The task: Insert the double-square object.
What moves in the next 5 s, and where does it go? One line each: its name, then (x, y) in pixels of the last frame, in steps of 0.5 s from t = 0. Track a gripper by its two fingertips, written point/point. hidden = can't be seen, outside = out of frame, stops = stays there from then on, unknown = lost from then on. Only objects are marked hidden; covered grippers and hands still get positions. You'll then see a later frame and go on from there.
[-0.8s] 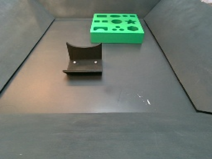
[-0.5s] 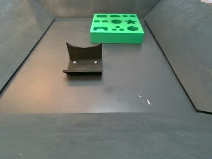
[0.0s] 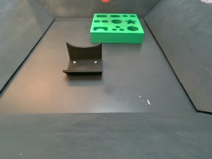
red double-square peg: (106, 0) (102, 1) (98, 2) (100, 2) (101, 3) (101, 4) (100, 5) (100, 6) (101, 7) (103, 9) (105, 12)
robot gripper: outside outside outside outside outside outside outside outside outside (102, 2)/(102, 0) (105, 6)/(105, 4)

